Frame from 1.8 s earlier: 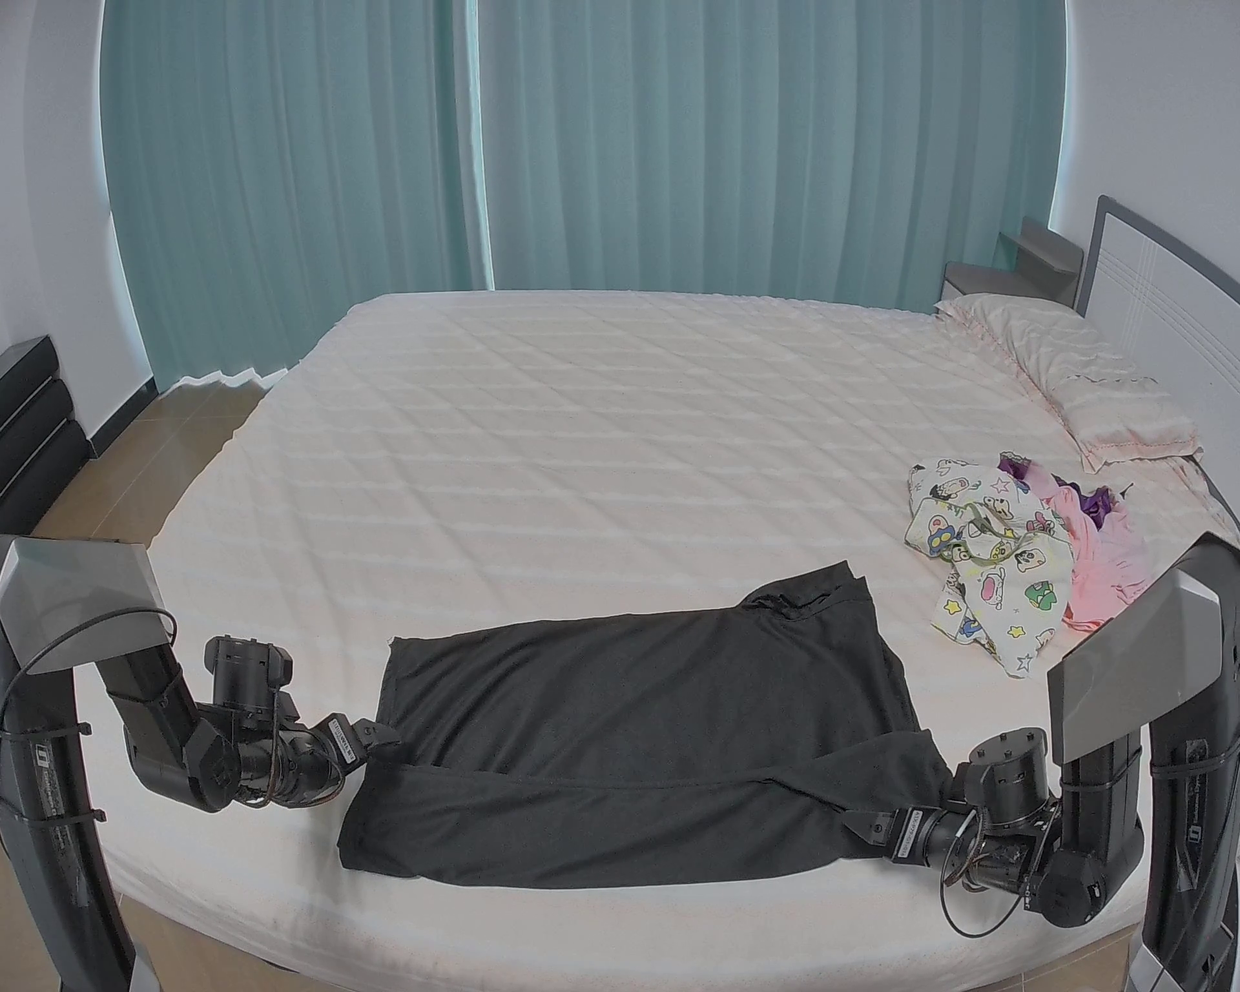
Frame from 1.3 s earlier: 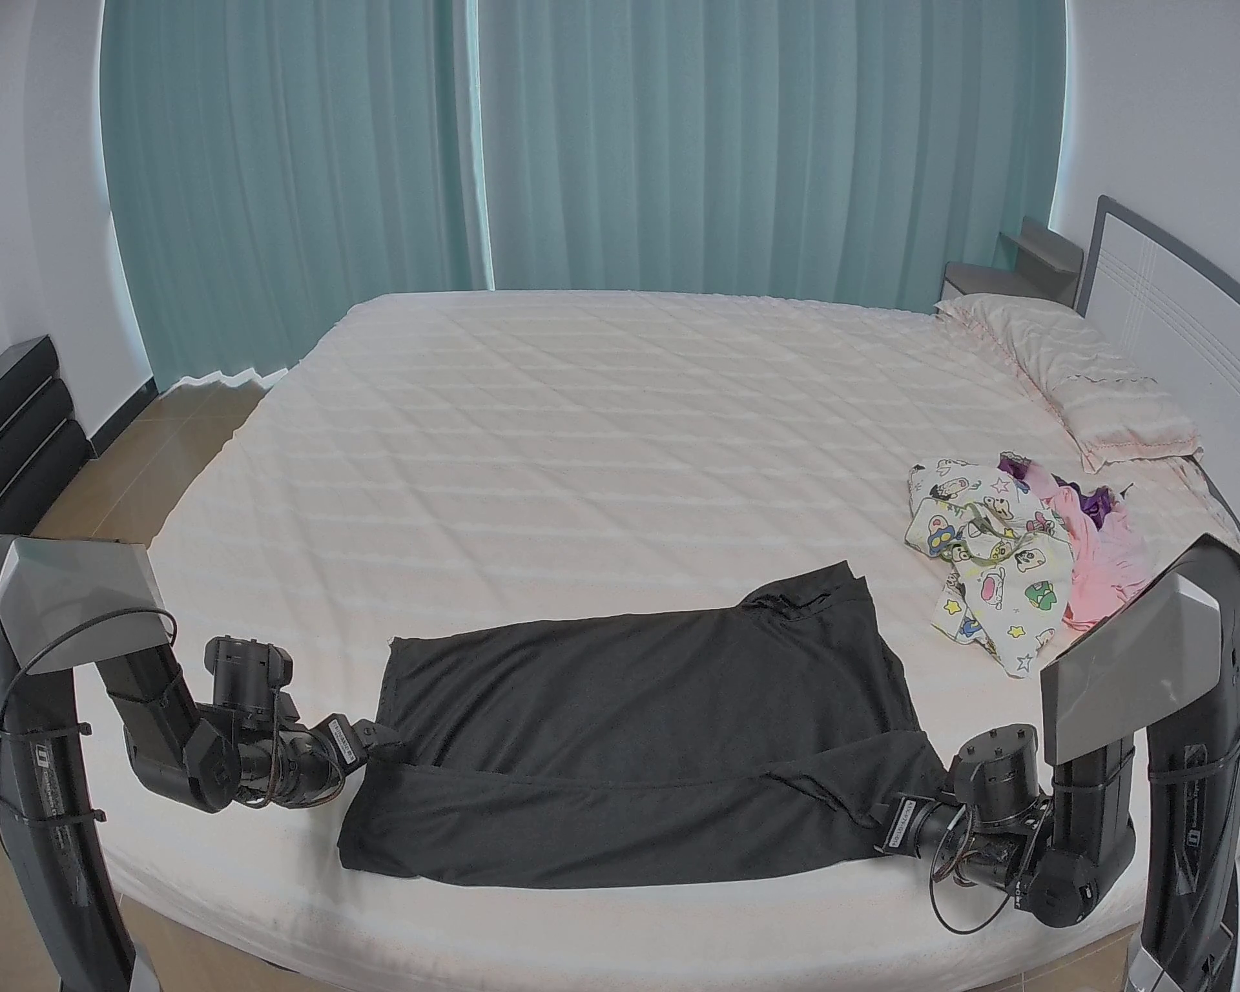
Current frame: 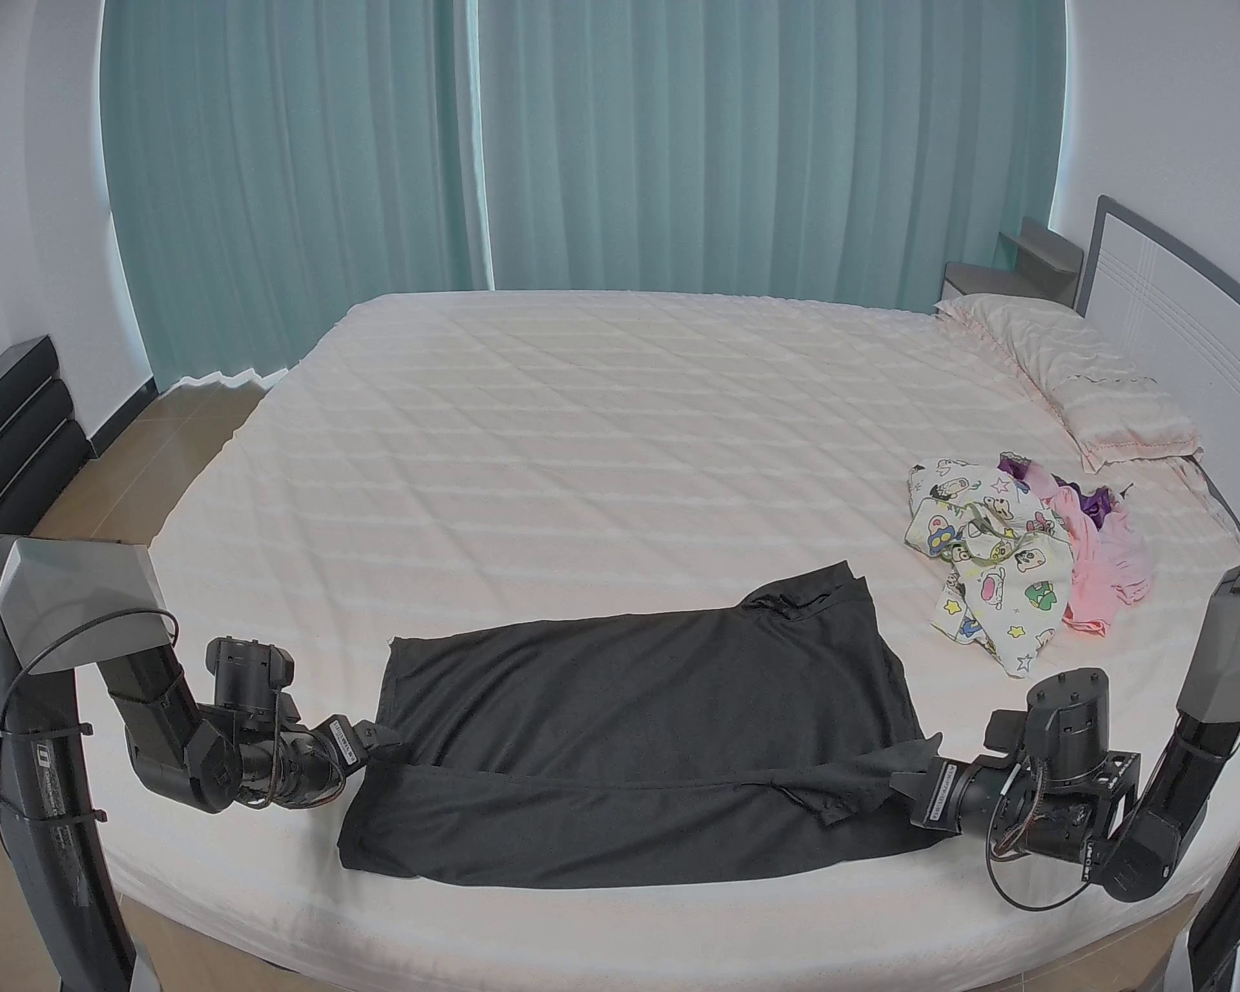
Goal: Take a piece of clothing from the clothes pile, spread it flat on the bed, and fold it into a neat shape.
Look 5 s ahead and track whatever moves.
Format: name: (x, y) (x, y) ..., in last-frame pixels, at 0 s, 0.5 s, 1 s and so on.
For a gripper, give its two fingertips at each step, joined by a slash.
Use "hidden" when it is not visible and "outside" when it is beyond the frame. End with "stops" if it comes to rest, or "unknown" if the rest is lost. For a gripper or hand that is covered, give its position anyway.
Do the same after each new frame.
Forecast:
black T-shirt: (657, 746) (657, 746) (657, 746) (657, 746) (657, 746) (657, 746) (657, 746) (658, 745) (650, 745) (637, 754) (635, 785)
robot's left gripper: (335, 780)/(396, 740) (335, 780)/(396, 740) (335, 780)/(396, 740) (335, 780)/(396, 740) (335, 780)/(396, 740) (335, 781)/(396, 741) (334, 780)/(394, 739) (319, 751)/(377, 707) (320, 745)/(377, 699) (320, 735)/(373, 684) (321, 726)/(374, 675)
robot's right gripper: (895, 777)/(899, 777) (877, 791)/(950, 800) (876, 747)/(942, 768) (874, 750)/(938, 768) (907, 760)/(911, 761) (927, 752)/(930, 753) (905, 741)/(958, 762) (904, 731)/(963, 755) stops

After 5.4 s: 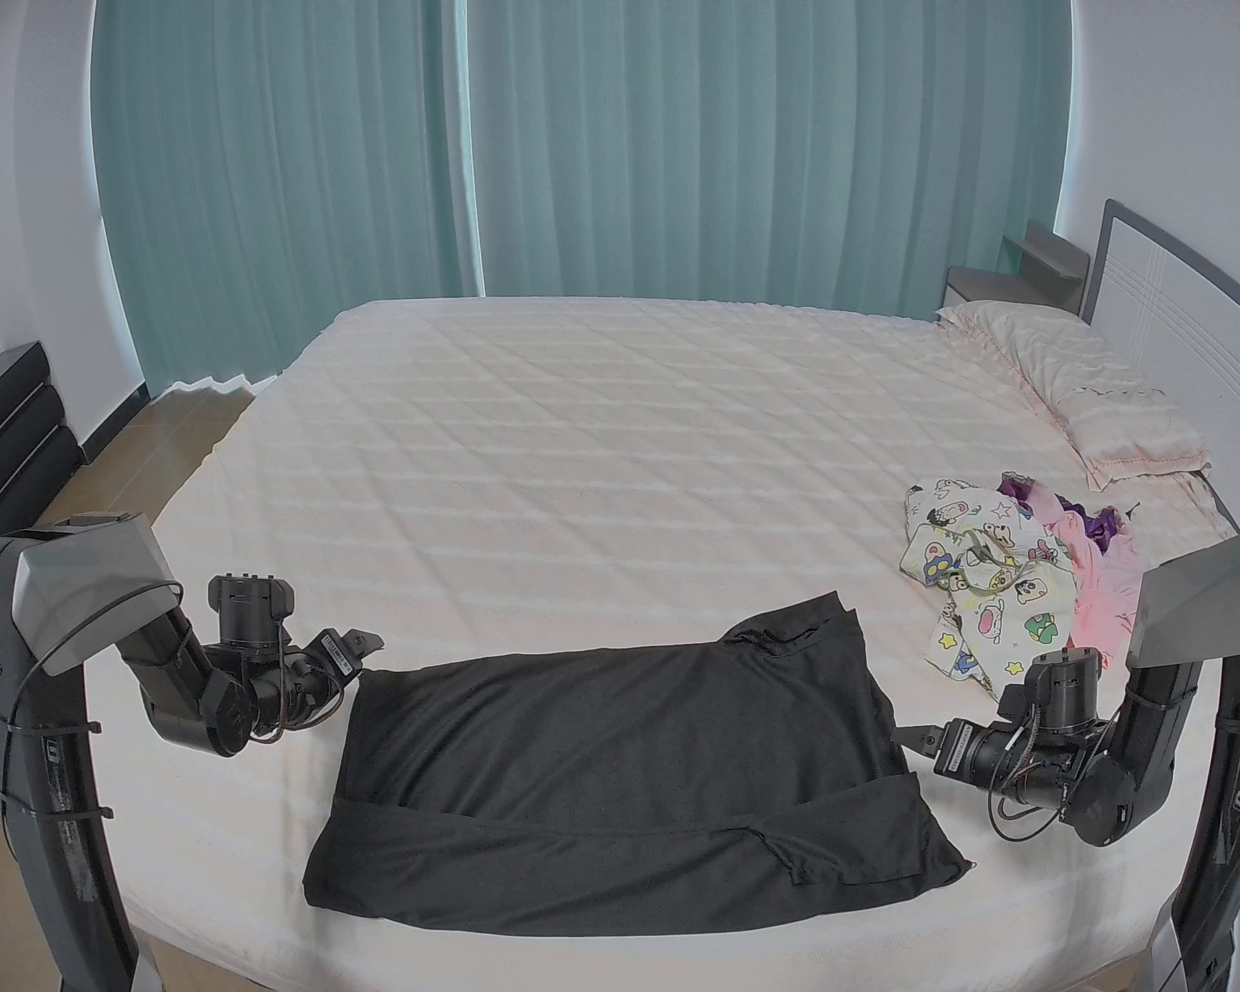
robot's left gripper: (326, 694)/(378, 644) (354, 692)/(407, 650) (360, 685)/(399, 659) (357, 644)/(360, 642) (352, 638)/(354, 636) (351, 646)/(354, 644) (349, 645)/(352, 642) (338, 639)/(341, 636) (334, 633)/(337, 631) (325, 618)/(328, 616) (320, 616)/(323, 614)
robot's right gripper: (897, 732)/(957, 754) (895, 733)/(955, 755) (893, 735)/(954, 757) (886, 698)/(945, 721) (845, 632)/(902, 658) (823, 612)/(877, 639) (847, 613)/(850, 615) (860, 590)/(863, 592) (862, 600)/(866, 601) (867, 597)/(870, 598) (876, 595)/(880, 596)

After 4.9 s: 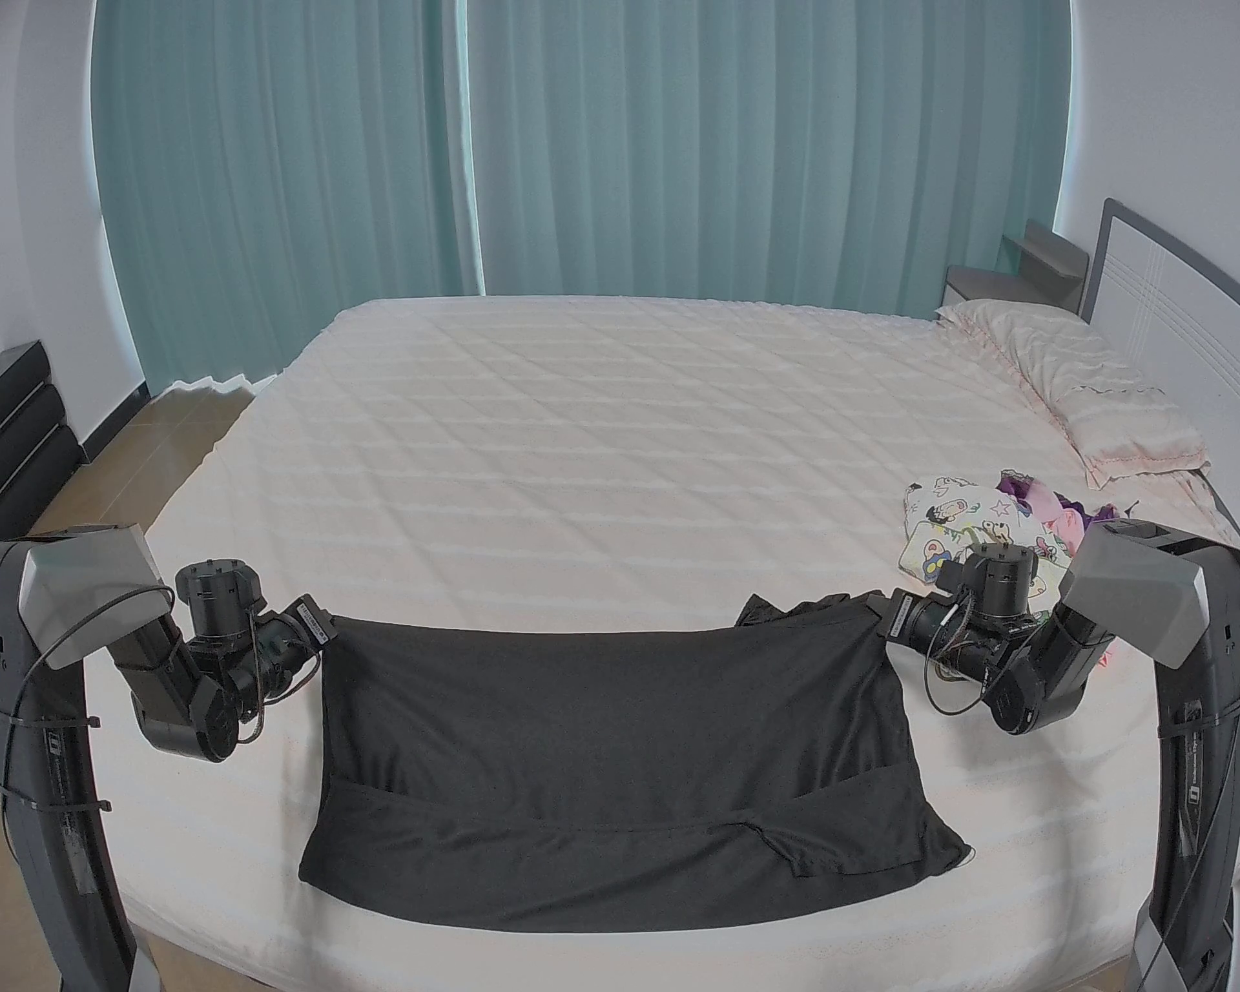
black T-shirt: (626, 771) (626, 777) (626, 782) (629, 797) (637, 808) stops
robot's left gripper: (321, 618)/(324, 615) (319, 619)/(322, 617) (307, 639)/(310, 638) (303, 684)/(306, 683) (308, 746)/(312, 746) (315, 775)/(319, 775) (288, 792)/(354, 780) (271, 780)/(333, 750) (299, 829)/(362, 803) (311, 852)/(349, 840) (300, 877)/(304, 876)
robot's right gripper: (874, 598)/(877, 600) (871, 595)/(875, 596) (887, 613)/(891, 614) (897, 657)/(901, 657) (898, 717)/(902, 717) (895, 739)/(899, 738) (870, 746)/(923, 737) (894, 688)/(951, 690) (895, 708)/(945, 732) (898, 723)/(949, 746) (898, 723)/(949, 746)

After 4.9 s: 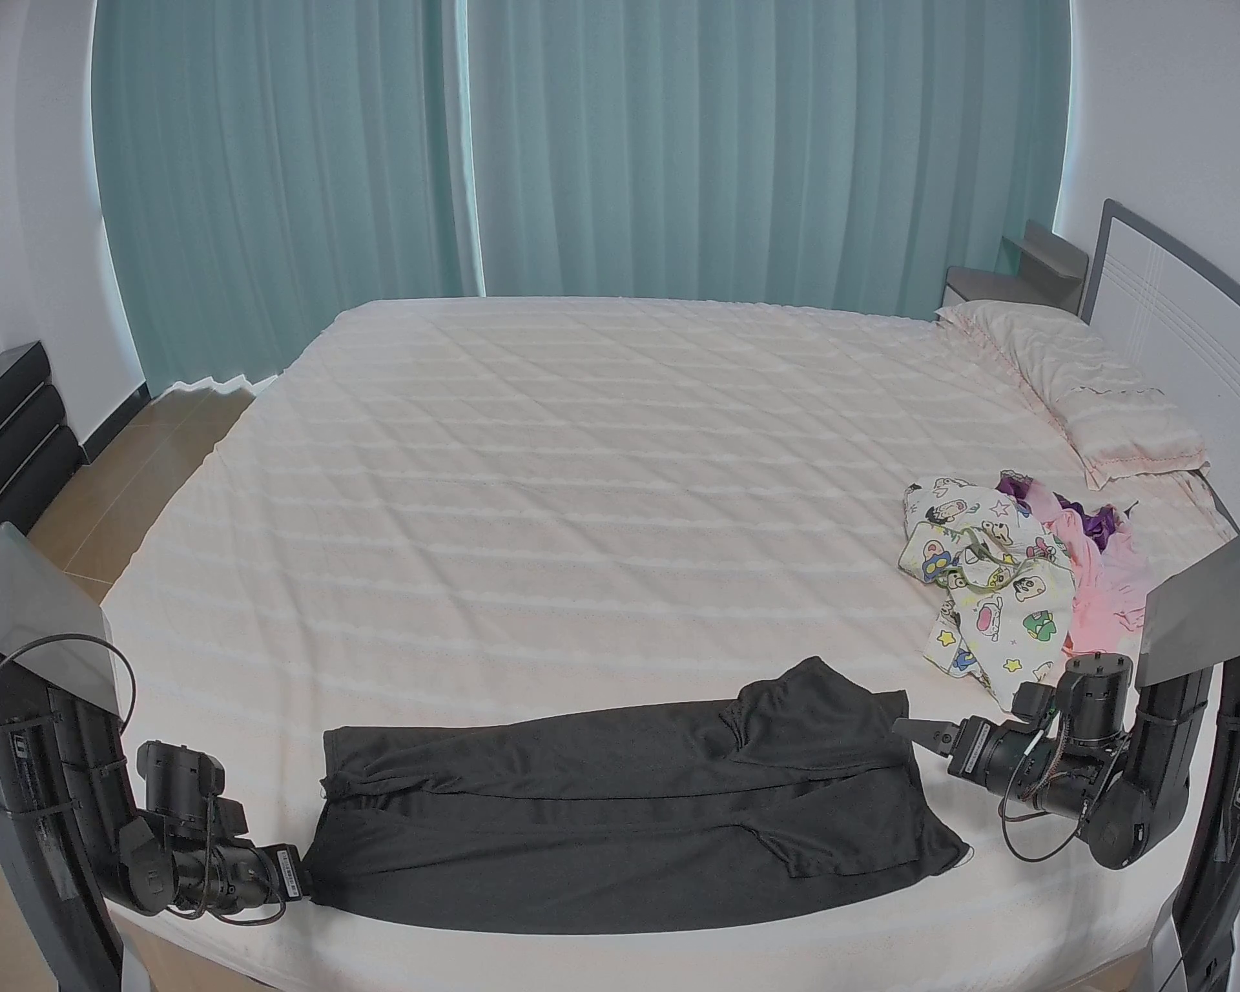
robot's left gripper: (304, 881)/(308, 880) (284, 879)/(318, 874) (275, 782)/(333, 740) (315, 781)/(378, 739) (334, 774)/(338, 771) (331, 770)/(335, 768) (330, 768)/(334, 766) (330, 765)/(334, 763) (314, 699)/(317, 695) (314, 734)/(318, 732) (321, 779)/(325, 777)
robot's right gripper: (899, 723)/(949, 746) (898, 723)/(949, 746) (893, 727)/(944, 749) (887, 736)/(939, 757) (877, 743)/(930, 764) (869, 730)/(924, 751) (856, 731)/(912, 752) (884, 729)/(888, 731) (891, 683)/(894, 685) (898, 714)/(901, 716) (902, 754)/(907, 756)

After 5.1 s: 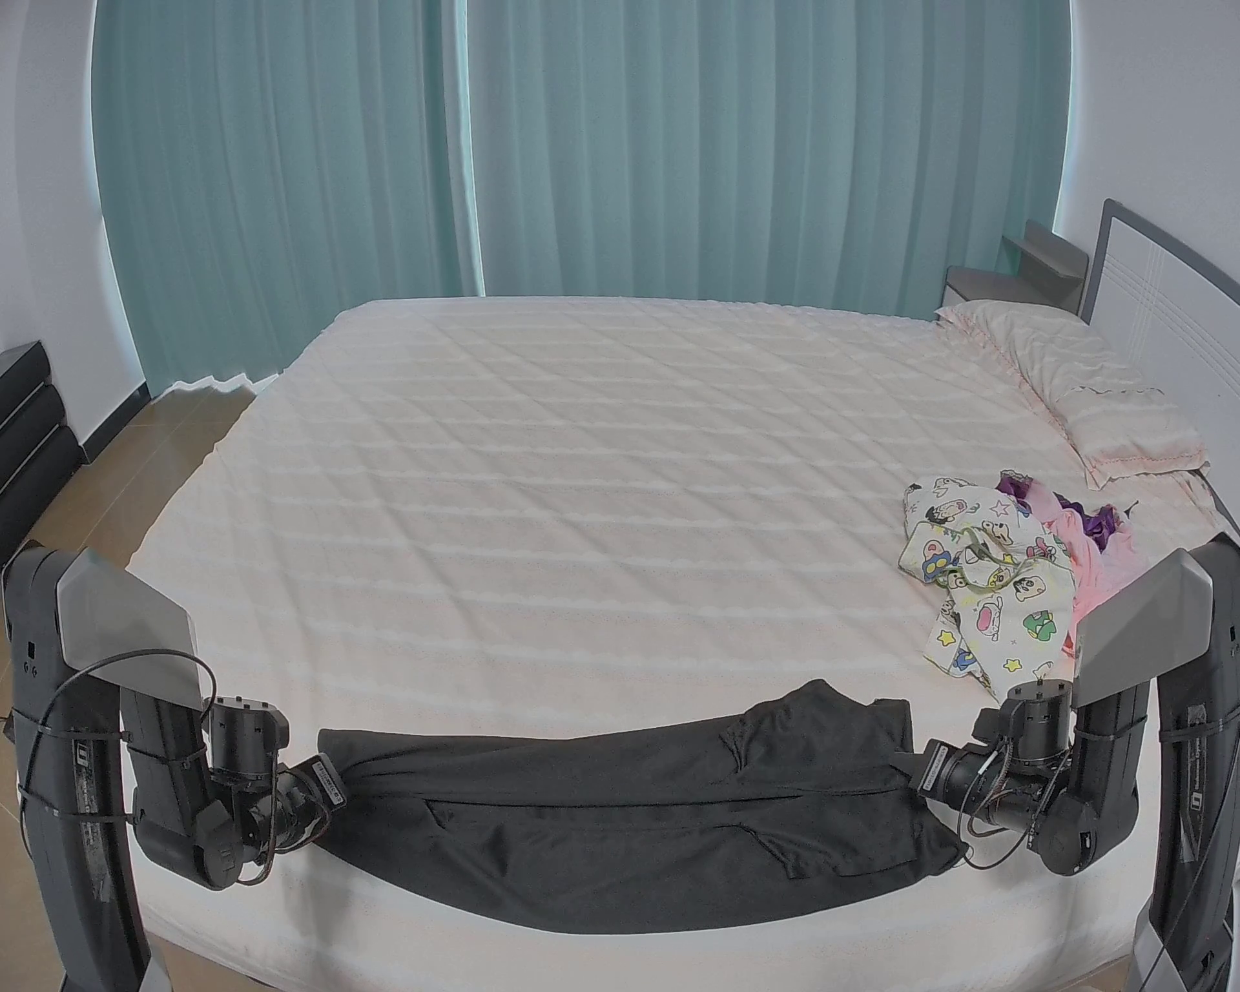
black T-shirt: (639, 818) (639, 816) (639, 814) (641, 786) (641, 783) (639, 783) (634, 786) stops
robot's left gripper: (319, 783)/(328, 778) (280, 778)/(344, 743) (280, 800)/(349, 775) (297, 824)/(368, 803) (310, 817)/(376, 796) (325, 818)/(329, 817) (321, 848)/(325, 848) (309, 858)/(314, 858) (286, 857)/(349, 856) (298, 814)/(359, 783) (323, 798)/(372, 751)
robot's right gripper: (897, 755)/(910, 760) (889, 733)/(943, 759) (899, 720)/(953, 747) (896, 722)/(950, 748) (892, 725)/(946, 751) (892, 725)/(946, 751) (892, 725)/(946, 751) (891, 725)/(946, 751) (890, 716)/(944, 743) (857, 661)/(911, 692) (813, 646)/(870, 668)

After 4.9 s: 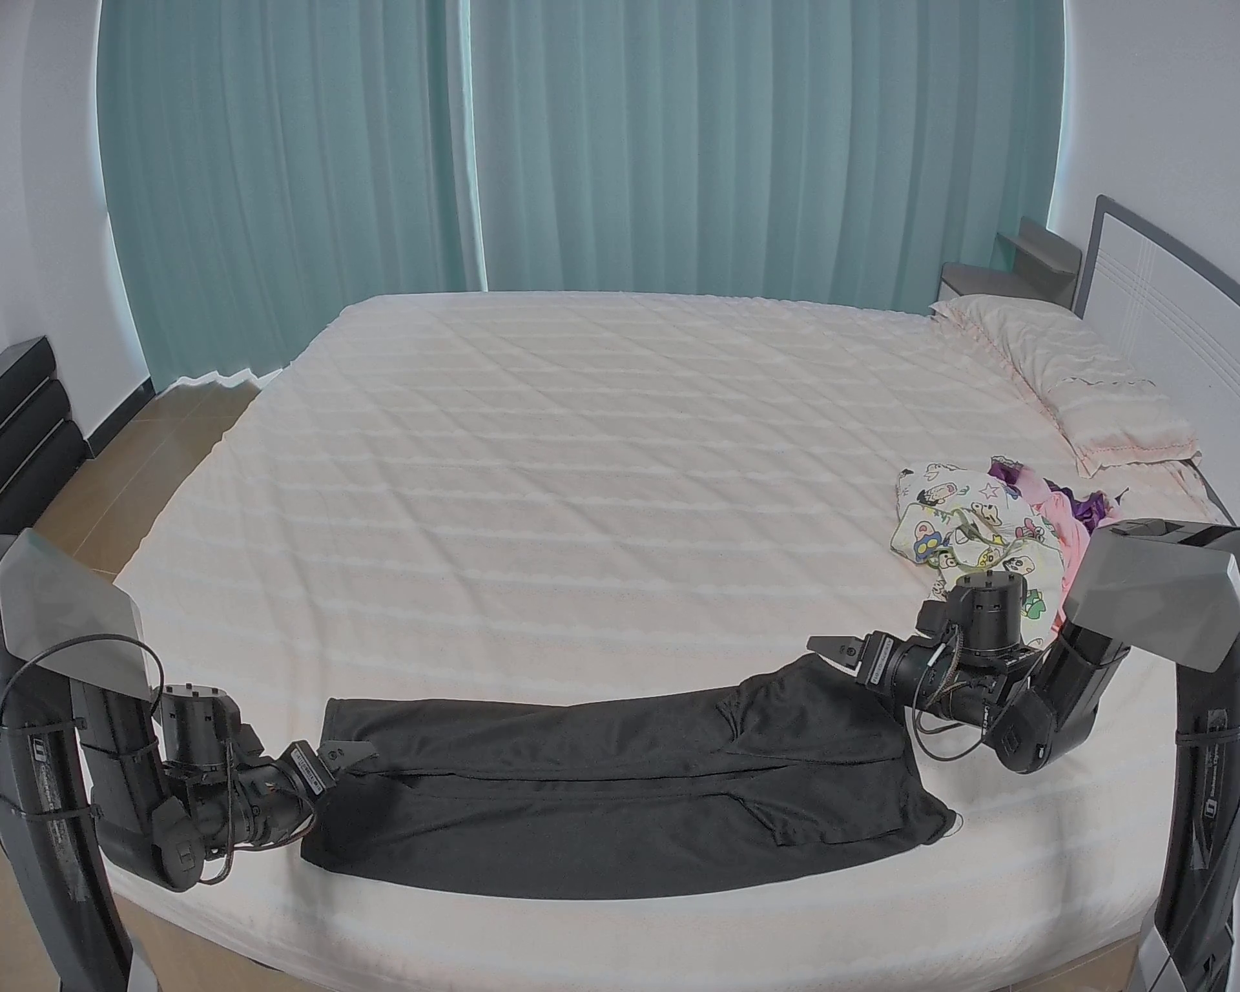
robot's right gripper: (813, 640)/(869, 665) (815, 676)/(874, 692) (819, 681)/(869, 695) (862, 699)/(865, 700) (875, 718)/(878, 719) (851, 722)/(907, 729) (831, 671)/(889, 692) (837, 686)/(866, 697) (876, 684)/(878, 686) (865, 678)/(891, 690) (770, 666)/(836, 672)

